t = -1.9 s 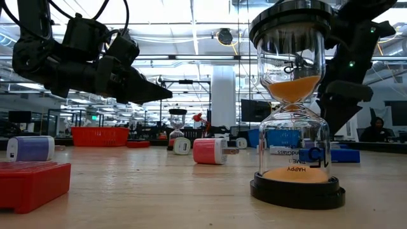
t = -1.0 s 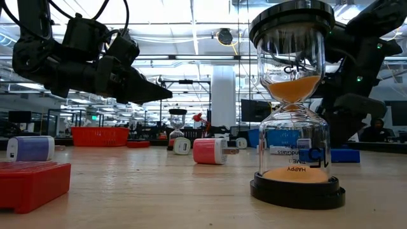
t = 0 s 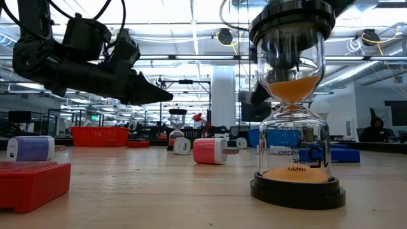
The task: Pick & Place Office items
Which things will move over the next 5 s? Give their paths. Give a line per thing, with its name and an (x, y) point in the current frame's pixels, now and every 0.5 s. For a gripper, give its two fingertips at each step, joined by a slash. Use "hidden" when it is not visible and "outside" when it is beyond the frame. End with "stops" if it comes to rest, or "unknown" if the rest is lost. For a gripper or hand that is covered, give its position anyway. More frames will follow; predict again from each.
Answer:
white USB charger: (245, 97) (223, 106) (201, 115) (188, 120) hidden hidden hidden hidden hidden hidden hidden
robot's left gripper: (173, 97)/(173, 97) (173, 97)/(173, 97) (173, 97)/(173, 97) (173, 97)/(173, 97) (173, 97)/(173, 97) (173, 98)/(173, 97) (173, 97)/(173, 96) (178, 91)/(178, 90) (166, 76)/(166, 76) (141, 91)/(141, 90) (134, 90)/(133, 89)
robot's right gripper: (253, 110)/(255, 111) (212, 117)/(213, 117) (191, 123)/(193, 124) (194, 130)/(196, 131) (195, 129)/(198, 130) (204, 91)/(204, 91) (236, 83)/(236, 83) (256, 80)/(256, 81) (263, 92)/(263, 92) stops

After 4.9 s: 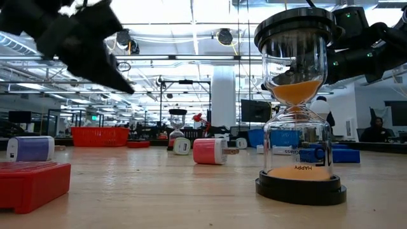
purple USB charger: (31, 149) (31, 149) (31, 149) (37, 147) (47, 146) (69, 147) (88, 147) (88, 147) (86, 147) (128, 109) (168, 93)
robot's left gripper: (134, 91)/(133, 91) (114, 97)/(107, 92) (59, 125)/(54, 113) (35, 147)/(31, 148) (54, 147)/(51, 149) (90, 143)/(86, 147) (90, 142)/(82, 148) (92, 142)/(87, 147) (88, 152)/(80, 158) (131, 95)/(131, 96) (174, 94)/(177, 94)

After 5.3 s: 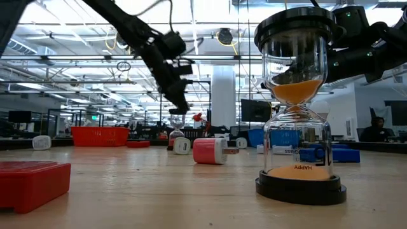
purple USB charger: (181, 113) (179, 122) hidden hidden hidden hidden hidden hidden hidden hidden hidden
robot's left gripper: (185, 111)/(188, 112) (188, 131)/(189, 132) (186, 139)/(187, 141) (182, 136)/(184, 141) (184, 109)/(186, 111) (178, 90)/(178, 90) (163, 79)/(163, 79) stops
robot's right gripper: (262, 91)/(262, 91) (262, 91)/(262, 91) (262, 91)/(262, 91) (262, 91)/(262, 91) (262, 91)/(262, 91) (262, 91)/(262, 91) (262, 91)/(262, 91) (261, 80)/(261, 81) (303, 118)/(303, 118) (325, 137)/(332, 137) (330, 152)/(345, 152)

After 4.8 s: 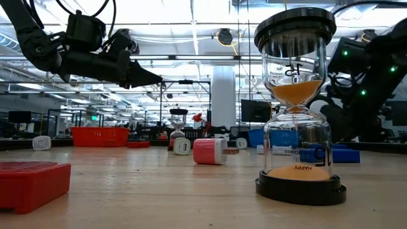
small blue box: (332, 148) (329, 148) (326, 148) (322, 144) (308, 127) (285, 103) (263, 92) (254, 87) stops
robot's left gripper: (163, 80)/(163, 79) (163, 80)/(163, 79) (163, 80)/(163, 79) (163, 80)/(163, 79) (171, 73)/(171, 71) (204, 72)/(205, 63) (233, 87)/(237, 68) (233, 90)/(239, 71) (249, 94)/(255, 80) (260, 89)/(262, 83) (259, 87)/(261, 83)
robot's right gripper: (335, 149)/(348, 148) (324, 151)/(340, 152) (318, 150)/(334, 153) (324, 157)/(337, 158) (310, 149)/(317, 149) (287, 109)/(289, 108) (265, 106)/(267, 98) (255, 102)/(258, 93) (253, 101)/(256, 92) (254, 101)/(256, 92) (254, 101)/(258, 88)

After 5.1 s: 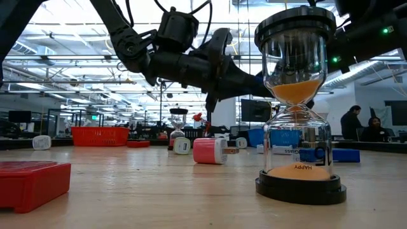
small blue box: (254, 84) (246, 92) (244, 93) (219, 68) (138, 73) (104, 104) (103, 122) (104, 128) hidden hidden hidden
robot's left gripper: (259, 88)/(260, 85) (255, 93)/(257, 90) (250, 99)/(251, 97) (232, 79)/(234, 77) (141, 76)/(143, 76) (102, 106)/(104, 108) (103, 123)/(104, 124) (102, 130)/(104, 133) (103, 127)/(106, 132) (106, 115)/(111, 121) (153, 77)/(154, 77)
robot's right gripper: (253, 101)/(259, 86) (259, 97)/(269, 80) (260, 95)/(272, 78) (262, 97)/(270, 82) (267, 102)/(267, 101) stops

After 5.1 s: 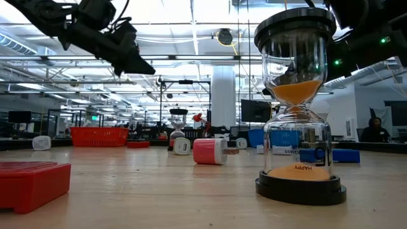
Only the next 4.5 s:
hourglass with red sand: (177, 130) (177, 130) (177, 130) (177, 130) (177, 130) (177, 130) (178, 128) (182, 121) (187, 115) (214, 110)
robot's left gripper: (156, 73)/(156, 72) (155, 66)/(156, 66) (147, 57)/(146, 56) (153, 72)/(153, 72) (159, 80)/(158, 79) (172, 102)/(177, 101) (172, 110)/(184, 107) (183, 117)/(193, 116) (193, 113)/(201, 112) (227, 87)/(234, 83)
robot's right gripper: (265, 99)/(265, 99) (265, 99)/(265, 99) (263, 76)/(263, 76) (266, 59)/(268, 60) (273, 54)/(267, 64) (257, 56)/(253, 64) stops

